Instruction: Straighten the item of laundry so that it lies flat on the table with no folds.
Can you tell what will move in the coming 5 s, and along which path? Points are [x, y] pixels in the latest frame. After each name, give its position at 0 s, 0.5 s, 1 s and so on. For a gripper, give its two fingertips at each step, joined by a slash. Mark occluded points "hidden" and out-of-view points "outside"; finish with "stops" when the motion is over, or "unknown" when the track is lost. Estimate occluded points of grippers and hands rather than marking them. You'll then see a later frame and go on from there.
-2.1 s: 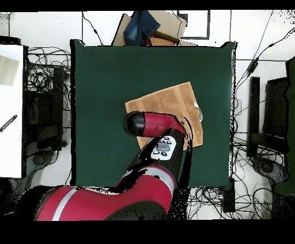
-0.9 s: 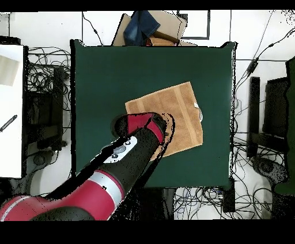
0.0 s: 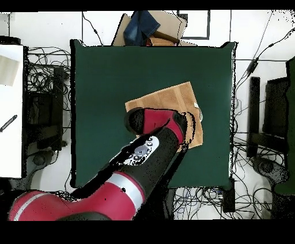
gripper: [177, 118]/[179, 127] [171, 123]/[172, 131] [161, 126]/[162, 134] [159, 127]/[160, 135] [159, 126]/[159, 134] [158, 127]/[158, 135] [156, 130]/[156, 138] [154, 131]/[154, 139] [153, 131]/[154, 139] [151, 129]/[151, 137] [139, 132]/[139, 140]

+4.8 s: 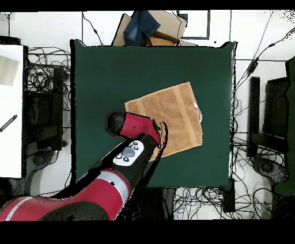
gripper: [143, 130]/[143, 138] [138, 132]/[138, 140] [140, 133]/[140, 141] [141, 138]/[141, 146] [141, 138]/[141, 145] [138, 136]/[137, 144] [129, 134]/[129, 142] [129, 131]/[129, 139] [130, 130]/[130, 138] [131, 129]/[131, 136] [131, 127]/[131, 135]

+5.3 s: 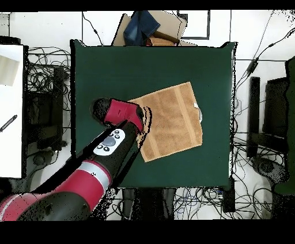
gripper: [130, 126]/[130, 134] [128, 119]/[128, 127] [130, 118]/[130, 126] [131, 120]/[131, 128] [131, 121]/[131, 128] [131, 120]/[131, 128] [131, 120]/[131, 128] [132, 118]/[132, 126] [132, 118]/[131, 126] [132, 117]/[131, 125] [130, 112]/[130, 120]

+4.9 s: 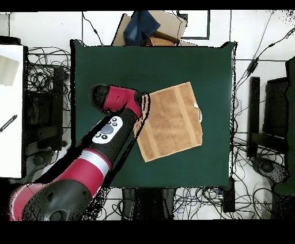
gripper: [131, 113]/[131, 121] [128, 111]/[128, 119] [128, 111]/[128, 119] [128, 111]/[128, 119] [126, 110]/[126, 118] [125, 107]/[125, 115] [124, 103]/[124, 111] [125, 103]/[125, 110] [126, 102]/[126, 110] [126, 101]/[126, 109] [125, 99]/[125, 107]

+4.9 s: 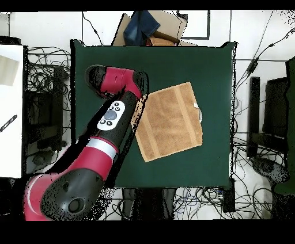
gripper: [125, 99]/[125, 107] [126, 99]/[126, 107] [126, 99]/[126, 107] [128, 102]/[128, 109] [129, 101]/[129, 109] [129, 105]/[129, 105] stops

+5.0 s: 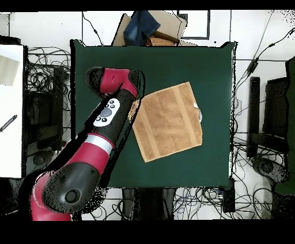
tan towel: [165, 122] [165, 121] [164, 121] [164, 121] [163, 121] [159, 120] [155, 119] [154, 118] [153, 118] [151, 118] [147, 116]
gripper: [129, 105]/[129, 105] [128, 105]/[128, 105] [128, 105]/[128, 105] [128, 105]/[128, 105] [127, 105]/[127, 105] [121, 103]/[121, 103] [117, 102]/[117, 102] [116, 102]/[116, 102] [116, 102]/[116, 102] [113, 100]/[113, 100] [110, 100]/[110, 100]

